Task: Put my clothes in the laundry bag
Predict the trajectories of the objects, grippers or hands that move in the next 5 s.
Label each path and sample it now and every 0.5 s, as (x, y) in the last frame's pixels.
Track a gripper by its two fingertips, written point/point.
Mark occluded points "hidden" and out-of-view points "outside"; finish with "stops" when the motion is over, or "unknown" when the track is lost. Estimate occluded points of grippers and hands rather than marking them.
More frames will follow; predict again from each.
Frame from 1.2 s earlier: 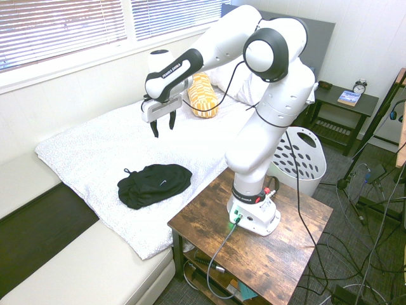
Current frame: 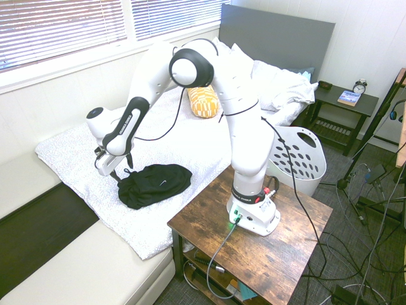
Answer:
black shorts: (155, 185) (155, 185) (155, 185) (157, 185) (157, 184) (157, 183) (159, 174) (163, 162) (198, 138) (260, 113) (300, 144)
robot gripper: (122, 183)/(132, 168) (124, 197)/(134, 180) (133, 201)/(142, 184) (141, 197)/(147, 185) (145, 191)/(147, 187) (145, 186)/(147, 183) (149, 168)/(151, 164) (155, 144)/(158, 140) (192, 102)/(195, 97) (261, 78)/(263, 73) (307, 109)/(309, 105)

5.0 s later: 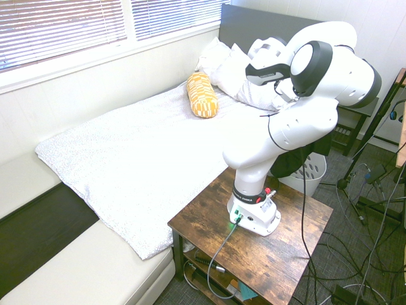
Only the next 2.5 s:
black shorts: (300, 144) (298, 147) (294, 150) hidden hidden hidden
robot gripper: (307, 109)/(309, 105) (301, 121)/(303, 118) (292, 127)/(298, 123) (281, 132)/(292, 125) (251, 129)/(264, 119) (186, 131)/(198, 121)

